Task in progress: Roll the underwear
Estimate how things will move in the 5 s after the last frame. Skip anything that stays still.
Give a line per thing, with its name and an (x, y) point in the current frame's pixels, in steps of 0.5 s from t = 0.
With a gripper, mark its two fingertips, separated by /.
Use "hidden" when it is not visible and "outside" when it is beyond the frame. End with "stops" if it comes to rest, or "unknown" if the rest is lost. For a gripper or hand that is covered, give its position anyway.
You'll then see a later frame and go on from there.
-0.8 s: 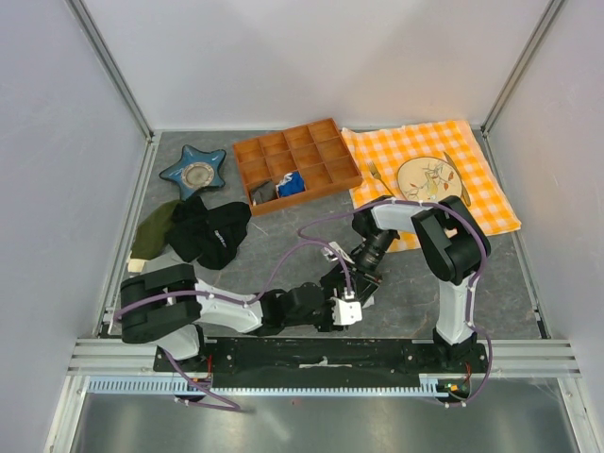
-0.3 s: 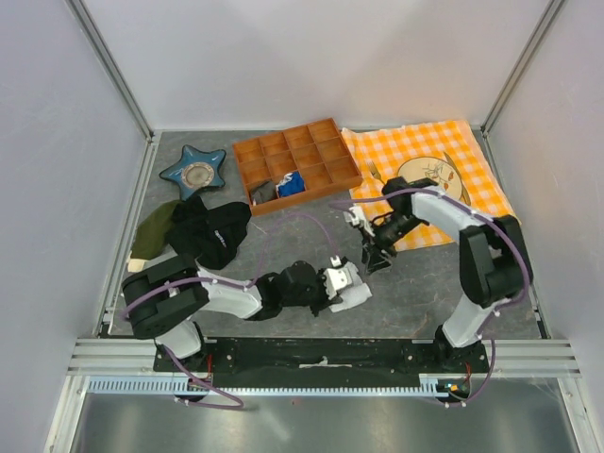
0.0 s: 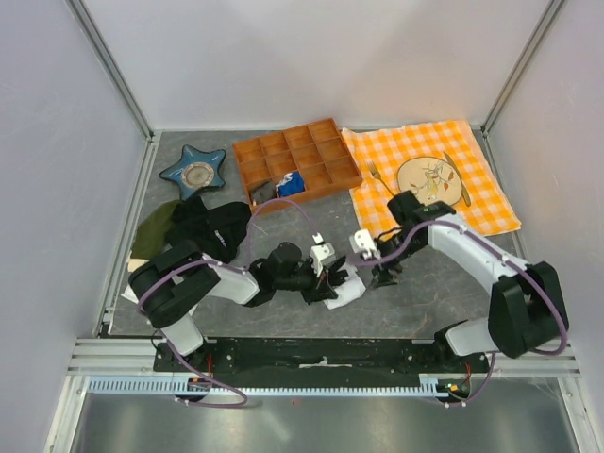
white underwear with black trim: (343, 286) (340, 283) (340, 286) (344, 296) (350, 294) (361, 285) (361, 285) (359, 283) (351, 252) (328, 191) (320, 176)
robot's left gripper: (336, 295)/(336, 295) (337, 290)/(337, 290) (315, 286)/(321, 297) (329, 291)/(335, 313) (343, 302)/(343, 302) (354, 291)/(354, 291) (355, 291)/(355, 291) (344, 286)/(347, 293) (289, 240)/(302, 250) (252, 237)/(268, 248) (234, 239)/(253, 250)
robot's right gripper: (367, 288)/(359, 267) (359, 301)/(347, 281) (348, 288)/(345, 283) (351, 304)/(349, 301) (356, 304)/(354, 300) (361, 283)/(357, 265) (363, 289)/(362, 272) (361, 289)/(361, 286) (352, 250)/(352, 246) (326, 179)/(327, 175) (320, 175)/(322, 172)

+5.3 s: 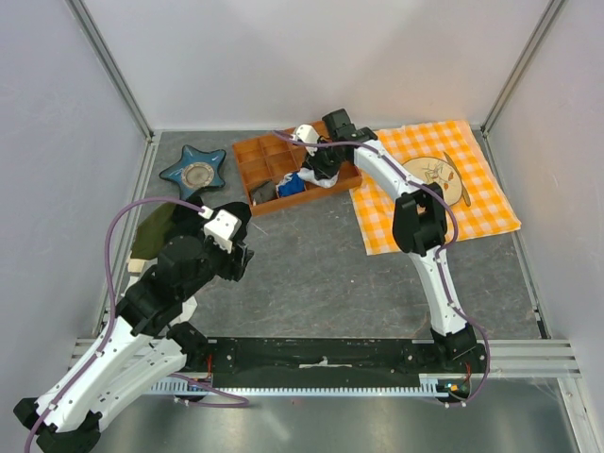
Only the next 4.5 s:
robot's left gripper: (233, 239)/(253, 251) (233, 239)/(253, 251) (234, 239)/(253, 251) (234, 240)/(253, 251) (234, 240)/(253, 251) (235, 240)/(256, 252) (209, 226)/(234, 226) stops
robot's right gripper: (318, 177)/(320, 173) (316, 182)/(317, 179) (314, 185)/(319, 175) (311, 183)/(318, 170) (316, 181)/(318, 178) (314, 183)/(320, 174) (343, 164)/(363, 138) (382, 178)/(415, 169) (386, 186)/(418, 181) (389, 188)/(421, 184)

